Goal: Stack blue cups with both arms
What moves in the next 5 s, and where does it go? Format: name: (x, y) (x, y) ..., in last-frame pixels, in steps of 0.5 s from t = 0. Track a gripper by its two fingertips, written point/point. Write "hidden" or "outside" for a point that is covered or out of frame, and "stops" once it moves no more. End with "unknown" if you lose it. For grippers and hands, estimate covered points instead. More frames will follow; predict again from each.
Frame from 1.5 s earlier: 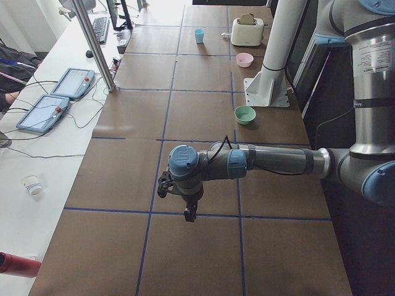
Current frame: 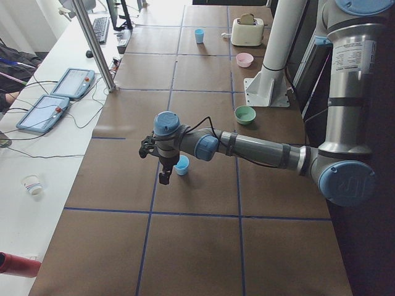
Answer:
light blue cup: (181, 165) (181, 165) (181, 165) (182, 165) (183, 163) (182, 142) (185, 112) (190, 88) (195, 86) stops
left gripper: (164, 184)/(165, 179) (170, 183)/(172, 177) (177, 181)/(178, 175) (182, 179)/(183, 172) (181, 172)/(182, 167) (180, 151)/(181, 146) (185, 118)/(186, 114) (192, 92)/(193, 89) (197, 91)/(198, 87) (201, 89)/(202, 84) (198, 111)/(199, 106)

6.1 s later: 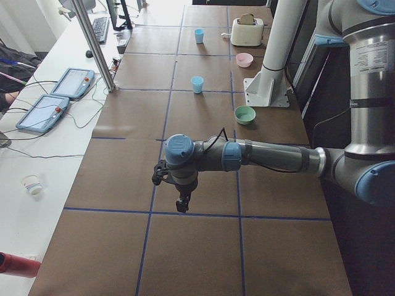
light blue cup: (199, 36) (199, 36) (199, 36) (199, 36) (199, 36) (199, 36) (199, 45) (198, 55) (198, 63) (198, 67) (199, 71)
left gripper: (181, 212)/(183, 209) (185, 216)/(187, 213) (189, 220)/(191, 217) stops
right gripper: outside outside outside (199, 29)/(199, 27) (199, 33)/(199, 30) (200, 34)/(200, 32) (200, 43)/(199, 41) (199, 52)/(198, 50) (199, 61)/(198, 59) (200, 65)/(198, 63) (201, 69)/(199, 67)

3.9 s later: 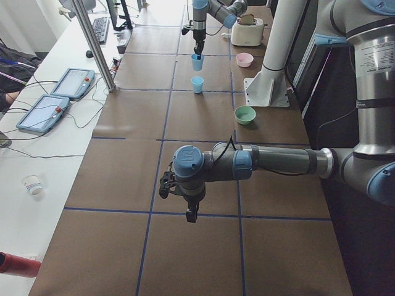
light blue cup: (197, 62) (198, 66) (199, 71) (199, 75) (198, 78) (198, 82) stops
right gripper: (199, 60)/(197, 58) (200, 64)/(198, 62) (201, 68)/(198, 66) (198, 66)/(196, 64) (192, 59)/(190, 56) (185, 51)/(184, 48) (190, 29)/(189, 27) (196, 10)/(196, 9) outside outside outside

